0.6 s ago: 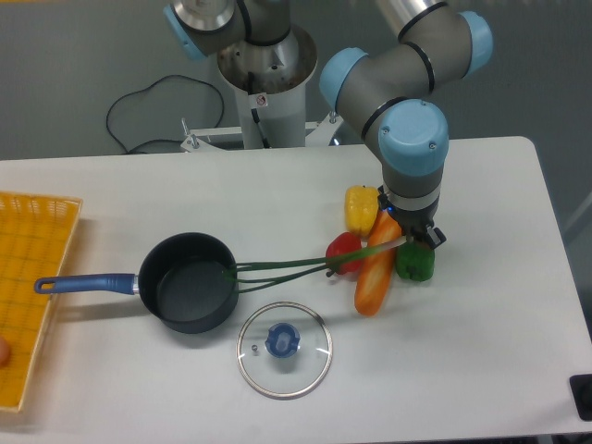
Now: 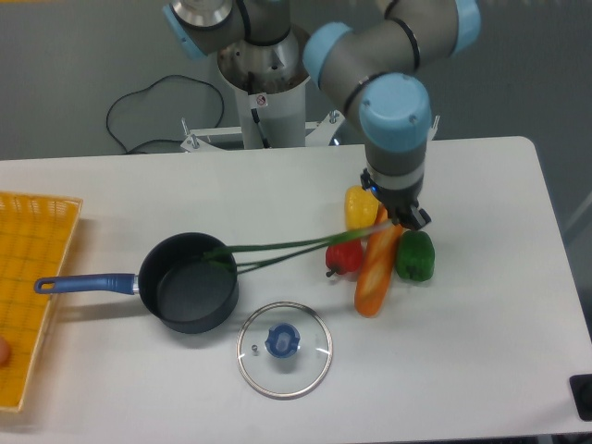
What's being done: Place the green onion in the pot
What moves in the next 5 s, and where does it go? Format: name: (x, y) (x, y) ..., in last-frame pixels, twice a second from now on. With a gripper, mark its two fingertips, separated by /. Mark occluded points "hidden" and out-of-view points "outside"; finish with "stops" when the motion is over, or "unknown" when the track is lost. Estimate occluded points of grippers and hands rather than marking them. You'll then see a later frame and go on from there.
green onion: (299, 246) (278, 248) (258, 249) (241, 252) (229, 256) (229, 259) (231, 263) (227, 265) (220, 264) stops
gripper: (397, 217)/(396, 216) (362, 195)/(360, 193) (339, 206)/(337, 204) (334, 209)/(331, 207) (313, 208)/(310, 205) (319, 204)/(317, 201) (320, 208)/(318, 205) (307, 210)/(304, 207) (293, 211)/(290, 208) stops

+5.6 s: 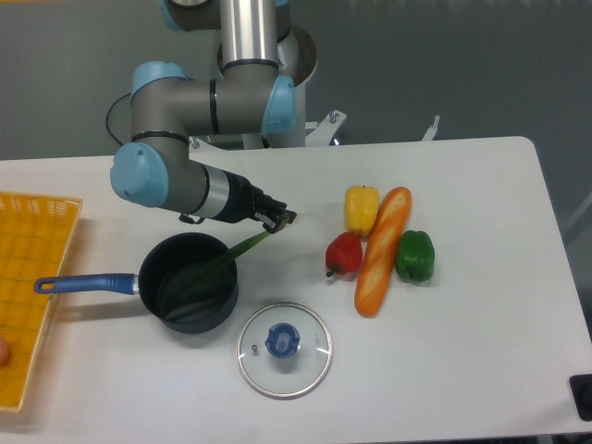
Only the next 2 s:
gripper: (296, 219)/(284, 208) (298, 222)/(280, 206) (302, 240)/(270, 215) (322, 243)/(281, 222) (329, 258)/(284, 235)

